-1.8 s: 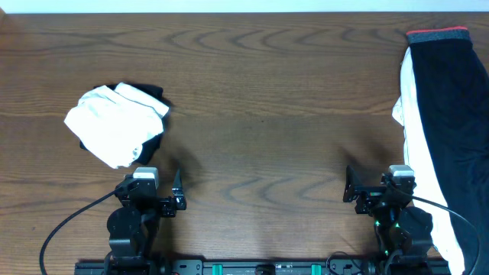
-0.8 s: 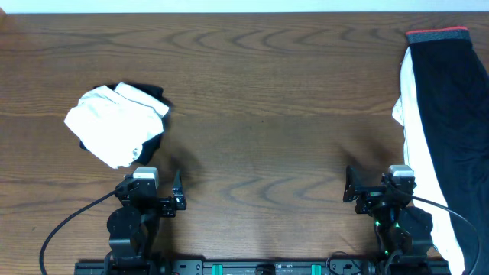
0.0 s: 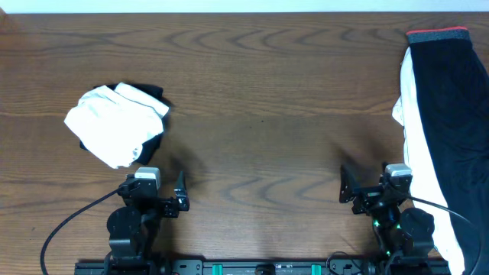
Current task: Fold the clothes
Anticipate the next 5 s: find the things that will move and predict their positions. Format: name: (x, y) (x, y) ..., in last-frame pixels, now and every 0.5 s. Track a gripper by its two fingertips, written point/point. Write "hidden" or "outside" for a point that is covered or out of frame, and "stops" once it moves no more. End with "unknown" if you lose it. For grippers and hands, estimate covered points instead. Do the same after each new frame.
black leggings with red-trimmed waistband: (457, 131) (457, 131) (457, 131) (457, 131) (457, 131) (457, 131) (457, 131) (420, 129) (377, 127) (316, 138) (303, 141)
robot's left gripper: (145, 170)/(183, 172) (136, 156)/(176, 153) (137, 126)/(177, 114) (144, 130)/(183, 119) (144, 129)/(183, 120) (144, 129)/(183, 120) (144, 129)/(183, 120) (144, 129)/(183, 120) (144, 129)/(183, 120) (134, 128)/(175, 119) (146, 119)/(186, 116)
robot's right gripper: (342, 167)/(379, 163) (338, 154)/(372, 149) (336, 123)/(373, 124) (429, 96)/(456, 114) outside (485, 105)/outside (475, 114)/(476, 114) (460, 68)/(460, 68) (338, 60)/(338, 60) (243, 119)/(250, 114) (275, 90)/(297, 84)

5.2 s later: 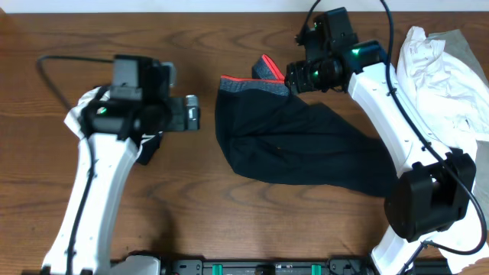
black leggings with red-trimmed waistband: (298, 142) (298, 142) (298, 142) (287, 140) (276, 139) (268, 137) (266, 137) (264, 137) (260, 131) (254, 125) (246, 122)
robot's left gripper: (162, 111)/(200, 111) (200, 90)/(230, 96) (211, 100)/(228, 103) (205, 110)/(206, 110) (144, 116)/(145, 116) (128, 120)/(139, 117) (179, 87)/(200, 88) (199, 89)/(220, 93) (213, 90)/(216, 91) (167, 54)/(172, 54) (143, 34)/(154, 33)
robot's right gripper: (286, 81)/(310, 78) (294, 94)/(319, 93) (297, 99)/(321, 98) (304, 99)/(326, 99) (339, 100)/(365, 103) (358, 136)/(381, 142) (341, 126)/(361, 132) (333, 124)/(352, 130) (332, 122)/(351, 127) (328, 126)/(347, 131) (346, 120)/(366, 126)

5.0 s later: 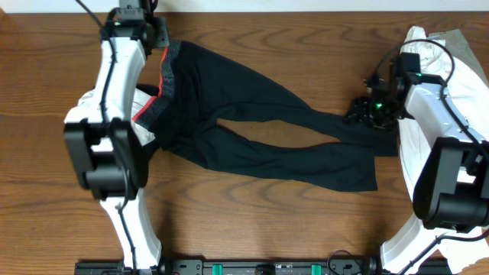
black leggings with red-trimmed waistband: (246, 122) (246, 122) (246, 122) (246, 122) (248, 119) (248, 112) (249, 115) (249, 115) (249, 115) (251, 116) (255, 117)
robot's left gripper: (143, 34)/(154, 33) (115, 38)/(136, 36) (123, 64)/(144, 63) (122, 64)/(145, 63) (121, 64)/(146, 63) (121, 64)/(146, 63) (119, 64)/(148, 63) (117, 71)/(151, 69) stops
robot's right gripper: (346, 120)/(366, 126) (398, 130)/(419, 145) (389, 126)/(403, 139) (388, 128)/(392, 132) (386, 92)/(386, 92) (382, 73)/(382, 73) (395, 123)/(408, 133) (387, 120)/(399, 130) (378, 127)/(392, 137) (381, 134)/(381, 134) (422, 116)/(425, 118)

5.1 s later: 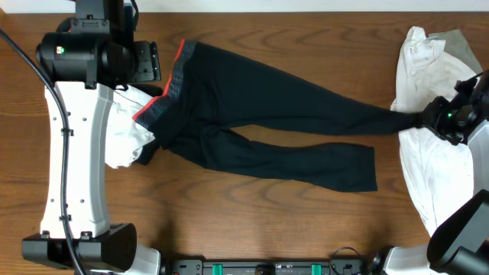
black leggings with red-trimmed waistband: (255, 117) (263, 119) (263, 119) (263, 119) (263, 119) (263, 119) (263, 119) (269, 121) (280, 123) (286, 125) (286, 125)
robot's left gripper: (116, 67)/(151, 65) (116, 75)/(151, 73) (92, 91)/(145, 88) (93, 89)/(146, 85) (93, 88)/(146, 85) (92, 88)/(146, 85) (92, 88)/(146, 84) (93, 88)/(146, 84) (97, 92)/(149, 89) (124, 126)/(169, 121) (154, 162)/(190, 157)
robot's right gripper: (421, 115)/(428, 121) (393, 125)/(409, 137) (352, 144)/(372, 149) (350, 155)/(366, 159) (363, 156)/(363, 156) (355, 163)/(370, 169) (340, 178)/(342, 179) (364, 173)/(364, 173) (411, 182)/(412, 183) (407, 171)/(432, 186) (391, 163)/(418, 179)

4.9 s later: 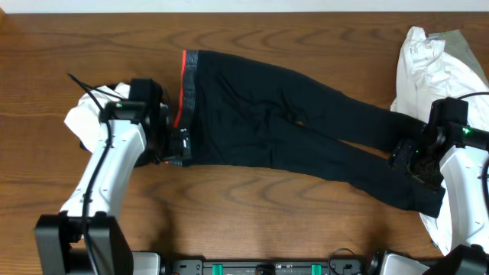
black leggings with red-trimmed waistband: (286, 125) (285, 126) (282, 131) (279, 135) (277, 138) (277, 138) (277, 138) (277, 138) (277, 137) (279, 132) (283, 122)
robot's left gripper: (151, 160)/(188, 154) (167, 171)/(192, 165) (180, 164)/(181, 164) (152, 156)/(153, 156) (143, 156)/(144, 156) (142, 156)/(143, 156) (142, 156)/(143, 155) (142, 155)/(143, 155) (141, 155)/(142, 155) (132, 126)/(133, 126) (134, 102)/(135, 102)
robot's right gripper: (392, 163)/(418, 179) (390, 163)/(417, 179) (391, 163)/(417, 178) (389, 179)/(414, 196) (395, 191)/(415, 207) (400, 207)/(415, 220) (402, 214)/(412, 223) (401, 215)/(408, 223) (405, 209)/(405, 209) (420, 180)/(420, 180) (426, 147)/(426, 147)

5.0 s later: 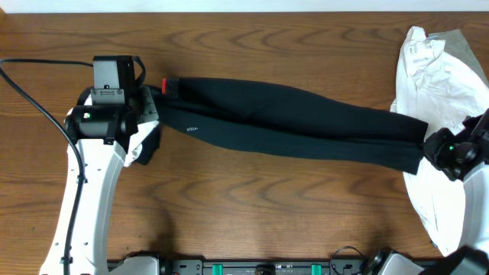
black leggings with red-trimmed waistband: (283, 122) (286, 122) (288, 118) (289, 112) (289, 112) (288, 111) (286, 110) stops
robot's left gripper: (134, 102)/(135, 102) (158, 90)/(159, 90) (168, 81)/(169, 81) (168, 69)/(169, 69) (174, 71)/(175, 71) (162, 77)/(188, 70) (193, 86)/(200, 86) (194, 106)/(200, 107) (193, 108)/(199, 108) (188, 109)/(195, 110) (190, 105)/(198, 106)
robot's right gripper: (426, 147)/(426, 147) (422, 130)/(422, 130) (432, 124)/(432, 124) (444, 124)/(444, 124) (437, 122)/(437, 122) (426, 108)/(432, 124) (369, 105)/(372, 107) (296, 110)/(299, 110) (291, 110)/(293, 111) (318, 85)/(319, 85) (332, 101)/(333, 101)

